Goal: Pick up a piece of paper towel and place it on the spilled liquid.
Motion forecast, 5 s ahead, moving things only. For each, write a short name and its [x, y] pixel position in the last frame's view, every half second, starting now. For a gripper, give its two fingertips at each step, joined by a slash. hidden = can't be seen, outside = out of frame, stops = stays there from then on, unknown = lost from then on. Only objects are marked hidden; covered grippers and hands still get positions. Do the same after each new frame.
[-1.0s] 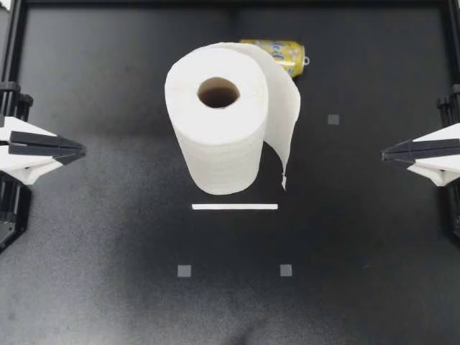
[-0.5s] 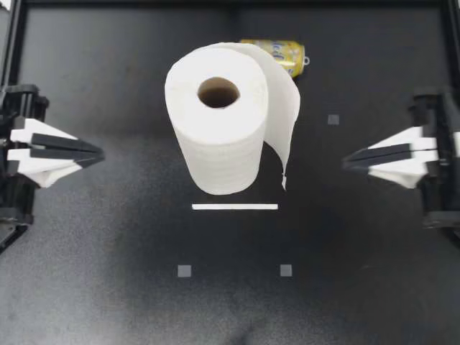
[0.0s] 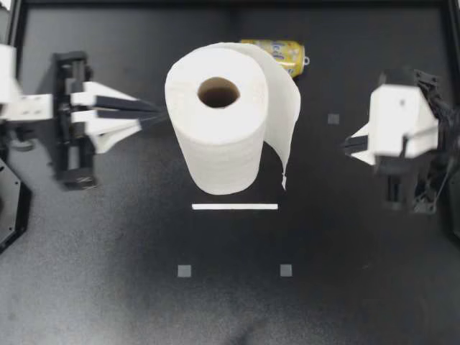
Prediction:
white paper towel sheet: [277, 108] [277, 108] [277, 108] [277, 109] [275, 108] [275, 111] [288, 124] [316, 123] [337, 112] [357, 106] [341, 108]
left gripper: [162, 110]/[162, 115] [180, 94]/[180, 99] [181, 95]/[181, 101] [183, 96]/[183, 101] [183, 96]/[183, 101] [182, 96]/[182, 101] [182, 92]/[182, 98] stops
right gripper: [343, 149]/[343, 144] [352, 145]/[356, 141] [307, 161]/[335, 142] [280, 139]/[323, 117] [271, 103]/[308, 88] [283, 98]/[287, 95] [309, 108]/[312, 102] [354, 104]/[358, 99] [386, 94]/[390, 90] [396, 84]/[399, 80] [373, 70]/[377, 67]

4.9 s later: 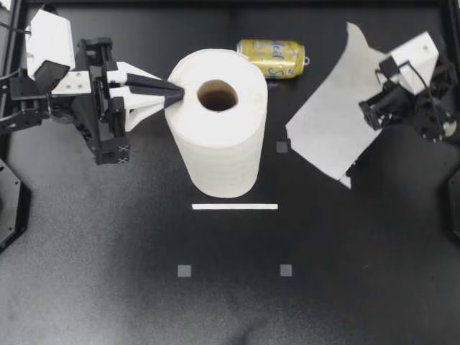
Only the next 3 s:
white paper towel sheet: [341, 109] [339, 101] [337, 94] stops
left gripper: [184, 90]/[184, 96] [181, 90]/[181, 96] [179, 90]/[179, 96] [178, 90]/[178, 96] [165, 76]/[165, 82] [148, 109]/[148, 114] [140, 134]/[140, 140]
right gripper: [377, 72]/[380, 68] [360, 63]/[364, 59] [344, 55]/[347, 51] [341, 54]/[342, 37] [355, 45]/[346, 21] [357, 104]/[355, 76] [353, 148]/[353, 124]

